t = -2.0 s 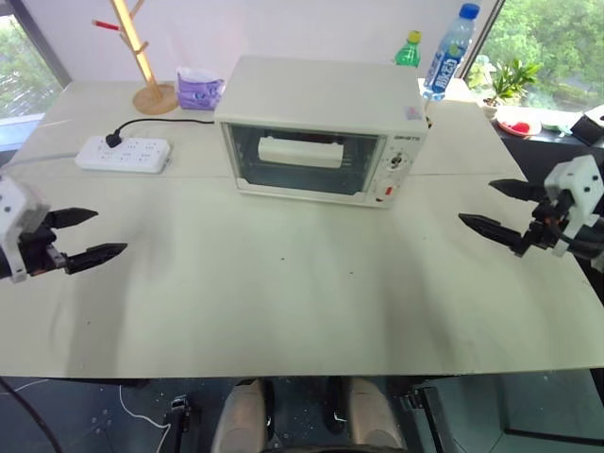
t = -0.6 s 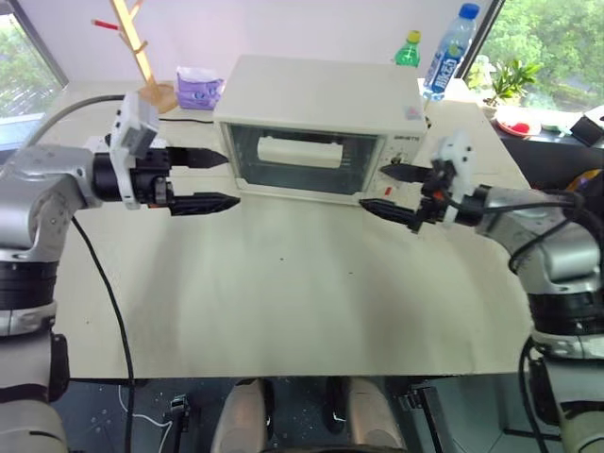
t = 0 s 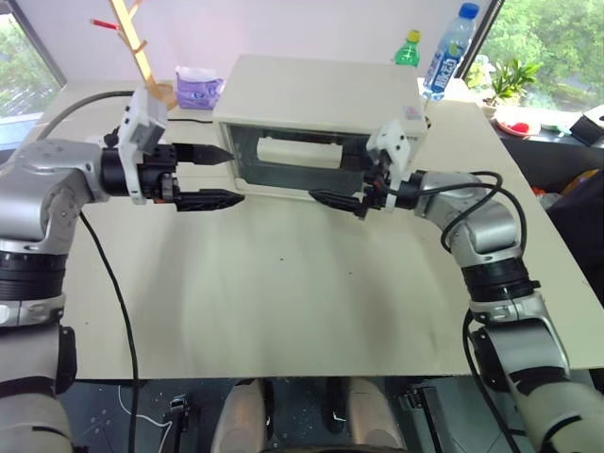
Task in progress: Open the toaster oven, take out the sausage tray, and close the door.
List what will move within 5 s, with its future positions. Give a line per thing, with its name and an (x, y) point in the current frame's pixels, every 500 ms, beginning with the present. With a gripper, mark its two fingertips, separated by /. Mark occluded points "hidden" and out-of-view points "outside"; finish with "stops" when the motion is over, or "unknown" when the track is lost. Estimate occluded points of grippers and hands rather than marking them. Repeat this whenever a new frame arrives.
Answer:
glass oven door with white handle: (303, 163) (297, 177) (296, 191) (294, 193) (296, 193) (295, 208) (293, 231) (291, 231) stops
left gripper: (234, 157)/(245, 197) (240, 136)/(252, 175) (249, 143)/(258, 175) (258, 155)/(258, 173) (261, 166)/(258, 173) (263, 192)/(259, 197) (261, 228)/(258, 232) (242, 201)/(247, 220) (222, 175)/(236, 208) (223, 179)/(238, 212) (231, 175)/(245, 207)
right gripper: (330, 161)/(308, 192) (320, 188)/(295, 225) (318, 209)/(294, 245) (320, 216)/(296, 249) (329, 218)/(304, 252) (366, 205)/(346, 243) (412, 176)/(390, 214) (360, 172)/(342, 206) (309, 168)/(293, 198) (295, 158)/(292, 181) (295, 160)/(293, 177)

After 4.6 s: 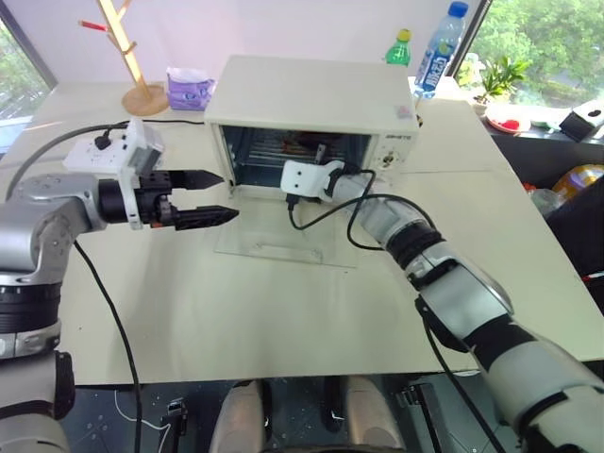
ribbed metal baking tray: (297, 147) (296, 149) (296, 150) (294, 164) (294, 187) (296, 212) (296, 215) (292, 218) (289, 220) (281, 224) (255, 235)
red sausage: (317, 132) (317, 133) (316, 134) (316, 148) (316, 171) (314, 191) (313, 187) (307, 187) (309, 193) (314, 212) (306, 235)
left gripper: (225, 179)/(240, 212) (232, 174)/(246, 205) (240, 168)/(253, 199) (244, 161)/(255, 188) (241, 161)/(252, 187) (234, 175)/(241, 197) (233, 230)/(230, 237) (266, 231)/(256, 238) (271, 228)/(265, 234) (263, 235)/(260, 239) (242, 250)/(240, 253)
right gripper: (295, 158)/(292, 181) (295, 161)/(293, 176) (295, 164)/(294, 171) (294, 181)/(293, 186) (295, 206)/(296, 211) (302, 229)/(304, 234) (306, 232)/(307, 236) (303, 235)/(305, 239) (303, 237)/(305, 242) (325, 235)/(325, 251) (362, 233)/(357, 261)

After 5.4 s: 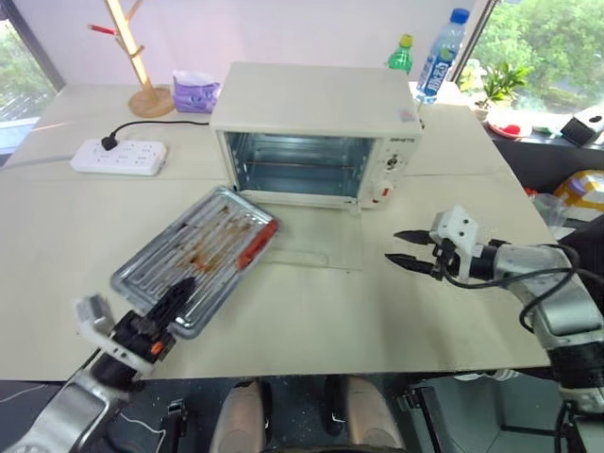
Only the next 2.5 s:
glass oven door with white handle: (293, 234) (293, 234) (305, 178) (308, 167) stops
ribbed metal baking tray: (196, 260) (90, 255) (116, 249) (184, 273) (279, 254) (307, 257)
red sausage: (257, 244) (154, 226) (183, 226) (244, 265) (326, 270) (343, 284)
left gripper: (195, 277)/(193, 282) (95, 282)/(95, 287) (120, 273)/(120, 277) (175, 289)/(173, 293) (256, 263)/(253, 267) (283, 262)/(279, 264)
right gripper: (394, 234)/(384, 255) (369, 236)/(356, 269) (363, 201)/(345, 235) (376, 235)/(367, 277) (411, 247)/(396, 290) (423, 255)/(400, 295)

